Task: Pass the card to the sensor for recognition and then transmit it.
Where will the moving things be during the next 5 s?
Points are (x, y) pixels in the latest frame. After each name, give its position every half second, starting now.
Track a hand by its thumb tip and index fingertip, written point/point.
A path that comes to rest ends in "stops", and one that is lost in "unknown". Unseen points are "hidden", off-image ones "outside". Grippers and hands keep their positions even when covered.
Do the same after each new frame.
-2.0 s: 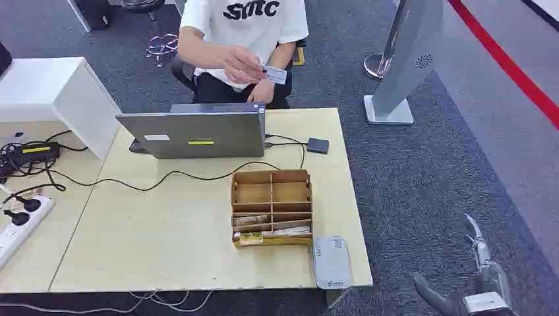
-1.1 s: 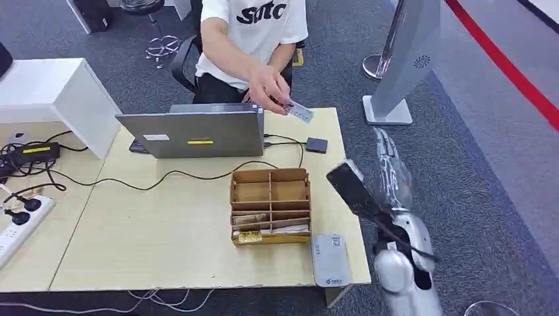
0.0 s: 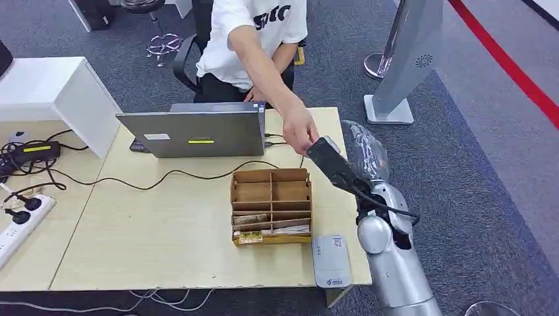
light blue ID card: hidden (346, 142) (361, 173) (370, 205) (356, 237) (344, 264) (340, 269) (337, 271) (336, 259) (317, 239) (308, 165)
right robot hand: (328, 154)/(342, 122) (340, 148)/(351, 134) (353, 179)/(366, 166) (362, 210)/(376, 198) (351, 241)/(362, 227) (341, 267)/(350, 251) (335, 271)/(344, 256) (330, 273)/(341, 258) (334, 264)/(344, 249) (314, 245)/(322, 227) (307, 172)/(316, 153)
human hand on the left: (315, 140)/(313, 150) (331, 113)/(326, 121) (275, 93)/(271, 104) (230, 76)/(228, 90) (231, 75)/(230, 88) (231, 73)/(230, 86) (230, 70)/(229, 84) (231, 68)/(229, 84) (229, 70)/(229, 86) (231, 70)/(231, 86) (235, 72)/(236, 86)
human hand on the right: (252, 90)/(245, 100) (253, 89)/(246, 100) (237, 84)/(234, 97) (225, 79)/(225, 94) (229, 77)/(227, 91) (233, 76)/(228, 88) (233, 74)/(227, 85) (232, 73)/(227, 85) (231, 74)/(226, 86) (231, 75)/(229, 86) (237, 79)/(232, 90)

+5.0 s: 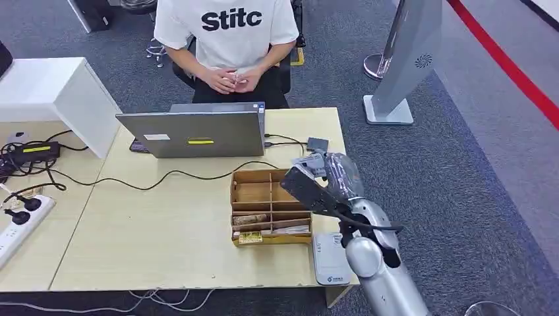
light blue ID card: (308, 165) (308, 149) (289, 129) (258, 106) (227, 83) (220, 83) (221, 81) (224, 75) (227, 75) (231, 77) (231, 76)
right robot hand: (307, 172)/(316, 153) (305, 156)/(313, 137) (306, 160)/(321, 131) (309, 178)/(336, 130) (312, 196)/(351, 130) (307, 233)/(334, 166) (306, 261)/(313, 201) (296, 260)/(287, 205) (292, 250)/(279, 199) (291, 250)/(277, 201) (294, 258)/(281, 206)
human hand on the left: (235, 72)/(236, 86) (281, 118)/(269, 126) (282, 124)/(268, 130) (252, 103)/(244, 110) (222, 82)/(219, 90) (215, 81)/(211, 94) (223, 75)/(219, 94) (227, 71)/(226, 92) (224, 69)/(228, 84) (201, 26)/(202, 23) (175, 0)/(169, 0)
human hand on the right: (237, 79)/(232, 90) (239, 90)/(235, 98) (238, 91)/(234, 99) (235, 85)/(231, 94) (232, 79)/(228, 90) (223, 79)/(217, 88) (223, 80)/(219, 90) (226, 76)/(223, 87) (221, 67)/(223, 82) (228, 69)/(229, 84) (226, 67)/(228, 83)

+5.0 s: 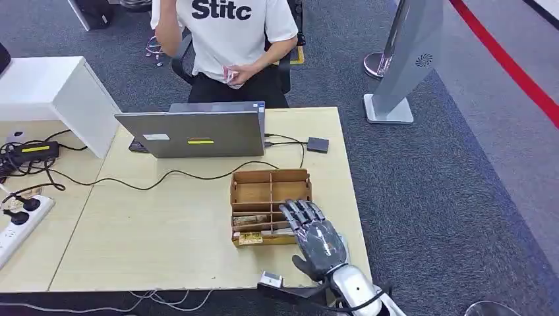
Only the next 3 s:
light blue ID card: (231, 76) (231, 76) (231, 76) (231, 76) (234, 90) hidden hidden
yellow card packet: (293, 230) (293, 230) (293, 230) (301, 197) (278, 170) (293, 140) (252, 83)
right robot hand: (294, 258)/(281, 206) (300, 259)/(289, 208) (302, 240)/(297, 227) (299, 208)/(293, 196) (279, 172)/(277, 156) (289, 142)/(293, 120) (300, 146)/(327, 97)
human hand on the left: (175, 0)/(169, 0) outside outside outside (218, 65)/(218, 81) (290, 133)/(285, 148) (250, 77)/(249, 85)
human hand on the right: (226, 67)/(228, 83) (226, 67)/(227, 83) (227, 67)/(227, 83) (228, 68)/(228, 83) (234, 82)/(232, 97) (234, 91)/(234, 100) (241, 78)/(227, 91)

